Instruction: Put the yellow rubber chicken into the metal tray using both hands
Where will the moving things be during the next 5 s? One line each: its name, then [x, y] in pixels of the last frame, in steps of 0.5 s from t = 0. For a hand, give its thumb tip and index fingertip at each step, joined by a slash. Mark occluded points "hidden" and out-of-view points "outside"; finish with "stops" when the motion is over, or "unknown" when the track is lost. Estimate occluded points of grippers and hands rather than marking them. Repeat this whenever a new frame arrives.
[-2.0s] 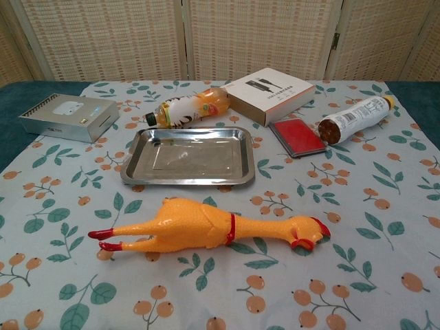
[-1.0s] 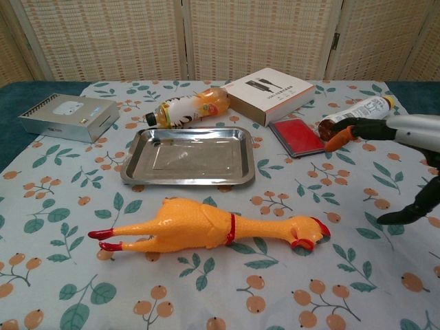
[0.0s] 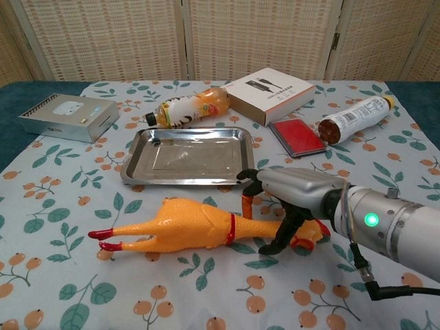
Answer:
yellow rubber chicken: [206, 227] [211, 226] [207, 214] [201, 194] [172, 178] [143, 176] [131, 172] [133, 172] [138, 177] [144, 185] [144, 193]
left robot hand: outside outside outside outside [23, 216]/[53, 138] [67, 215]/[108, 139] [91, 204]/[122, 135] [99, 191]/[108, 146] [101, 197]/[113, 151] [108, 211]/[124, 157] [114, 229]/[149, 157]
right robot hand: [260, 251]/[247, 221] [261, 236]/[258, 218] [256, 218]/[254, 201] [243, 200]/[244, 181] [217, 191]/[220, 170] [188, 190]/[193, 169] [173, 185]/[179, 166] [175, 186]/[181, 166] [182, 192]/[188, 171] [188, 195]/[195, 173] [190, 196]/[198, 174]

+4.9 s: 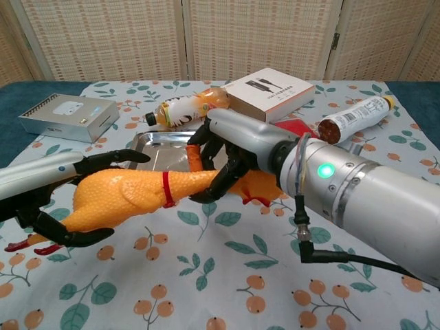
yellow rubber chicken: [144, 195] [147, 188] [147, 172] [148, 166] [150, 168] [168, 157] [196, 145] [190, 145] [201, 147] [207, 155] [207, 155]
left robot hand: [113, 231]/[149, 159] [117, 223]/[147, 150] [116, 194]/[138, 138] [116, 182]/[128, 135] [118, 184]/[126, 137] [107, 196]/[125, 133] [51, 158]/[66, 94] [7, 142]/[17, 82] [0, 150]/[16, 91] [0, 154]/[18, 94] outside
right robot hand: [190, 197]/[197, 175] [192, 191]/[199, 170] [192, 189]/[203, 169] [194, 190]/[205, 170] [196, 191]/[206, 171] [211, 176]/[222, 156] [233, 162]/[244, 144] [222, 159]/[231, 144] [222, 162]/[221, 139] [229, 155]/[227, 102] [269, 140]/[255, 69]

